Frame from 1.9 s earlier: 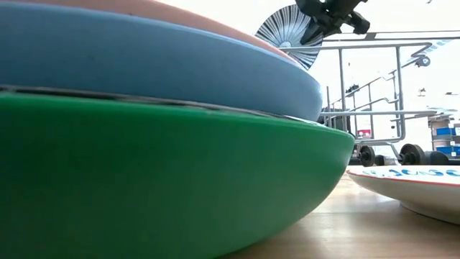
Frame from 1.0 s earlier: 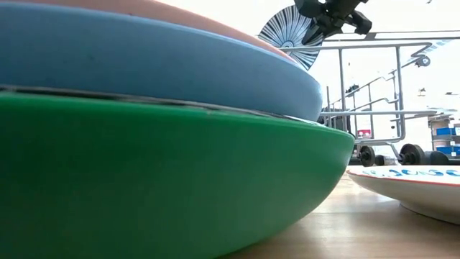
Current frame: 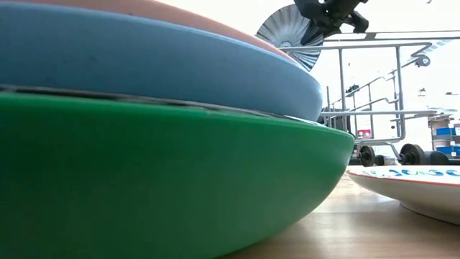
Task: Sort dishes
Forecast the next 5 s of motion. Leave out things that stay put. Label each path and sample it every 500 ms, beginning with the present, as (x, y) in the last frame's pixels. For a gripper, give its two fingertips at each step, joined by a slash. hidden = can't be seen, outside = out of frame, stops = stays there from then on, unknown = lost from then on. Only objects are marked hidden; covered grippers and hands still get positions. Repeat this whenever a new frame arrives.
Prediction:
black and white striped plate: (289, 41) (255, 20) (251, 12) (247, 3) (237, 0) (222, 1) (205, 2) (178, 9) (172, 18) (156, 26) (148, 31)
robot's left gripper: (171, 21)/(176, 23) outside (201, 5)/outside outside outside outside outside outside outside (136, 18)/(138, 17) (132, 36)/(134, 35)
robot's right gripper: (303, 43)/(305, 43) (278, 15)/(278, 15) (274, 4)/(274, 4) outside outside outside (273, 22)/(276, 25) (287, 26)/(292, 31) (290, 41)/(295, 46) stops

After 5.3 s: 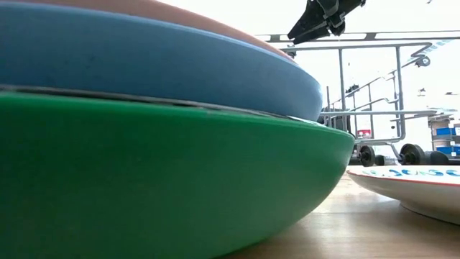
grey wire dish rack: (302, 106) (302, 106) (302, 106) (301, 106) (301, 106) (302, 107) (303, 108) (304, 108) (307, 112) (310, 115) (310, 116)
robot's left gripper: (132, 40)/(134, 39) (133, 49)/(135, 48) (134, 56)/(136, 56) (135, 63)/(137, 62) (137, 71)/(138, 70) (137, 73)/(139, 72) (137, 74)/(139, 74) (139, 85)/(142, 84) (147, 87)/(150, 87) (147, 90)/(150, 90) (146, 93)/(151, 93)
robot's right gripper: (288, 38)/(293, 43) (288, 38)/(293, 43) (288, 39)/(293, 45) (288, 39)/(293, 45) (288, 39)/(293, 45) (288, 39)/(293, 45) (288, 39)/(293, 45) (286, 43)/(292, 49) (284, 47)/(289, 52) (282, 45)/(288, 51) (292, 56)/(296, 63)

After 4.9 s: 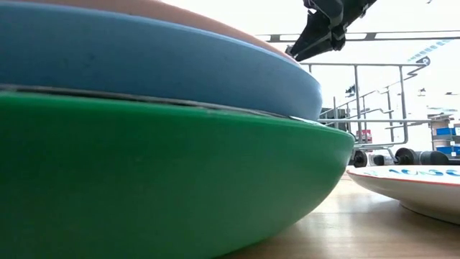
robot's left gripper: (147, 92)/(150, 92) (143, 97)/(153, 97) (142, 99)/(152, 98) (144, 91)/(154, 90) (141, 91)/(154, 89) (137, 94)/(155, 91) (132, 86)/(149, 83) (124, 91)/(141, 87) (119, 89)/(136, 83) (115, 60)/(131, 52) (127, 32)/(138, 25)
robot's right gripper: (291, 54)/(295, 61) (293, 59)/(297, 66) (294, 58)/(297, 66) (296, 60)/(298, 69) (297, 62)/(299, 71) (297, 62)/(299, 71) (297, 62)/(299, 71) (297, 62)/(299, 70) (297, 62)/(297, 68) (296, 60)/(295, 66) (269, 51)/(267, 54)

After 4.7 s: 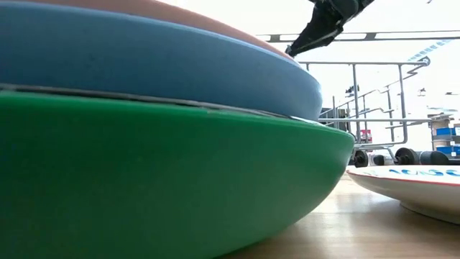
robot's left gripper: (110, 48)/(126, 38) (131, 25)/(143, 25) (124, 28)/(136, 35) (108, 41)/(120, 48) (107, 31)/(119, 37) (106, 24)/(118, 30) (107, 23)/(119, 29) (106, 24)/(118, 31) stops
robot's right gripper: (291, 50)/(289, 56) (251, 50)/(249, 52) (218, 68)/(217, 66) (212, 73)/(211, 73) (205, 77)/(205, 77) (203, 76)/(203, 75) (200, 70)/(200, 70) (198, 64)/(198, 64) (196, 60)/(196, 60) (196, 56)/(196, 56) (198, 51)/(198, 51)

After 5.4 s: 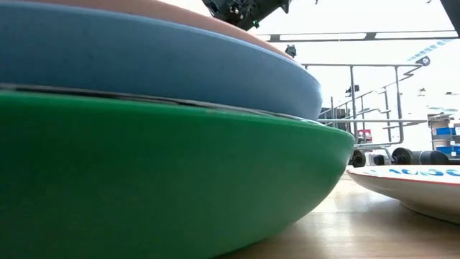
robot's right gripper: (198, 50)/(198, 50) (193, 42)/(193, 41) (193, 31)/(193, 31) (192, 25)/(192, 25) (189, 21)/(189, 21) (185, 31)/(185, 31) (186, 34)/(186, 34) (187, 38)/(187, 38) (187, 40)/(187, 40) (187, 40)/(184, 36) (185, 39)/(179, 28)

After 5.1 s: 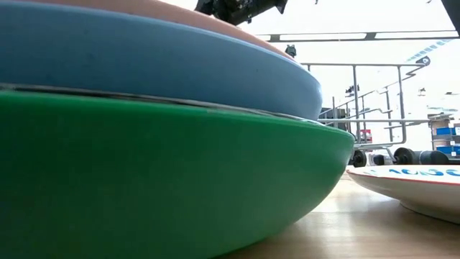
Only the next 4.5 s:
robot's left gripper: (105, 29)/(116, 36) (105, 29)/(116, 36) (106, 33)/(116, 40) (112, 43)/(121, 46) (129, 30)/(132, 20) outside outside outside outside outside
robot's right gripper: (185, 40)/(179, 29) (190, 31)/(184, 20) outside outside (344, 11)/(333, 16) (413, 34)/(394, 41) outside/(451, 67) outside outside outside

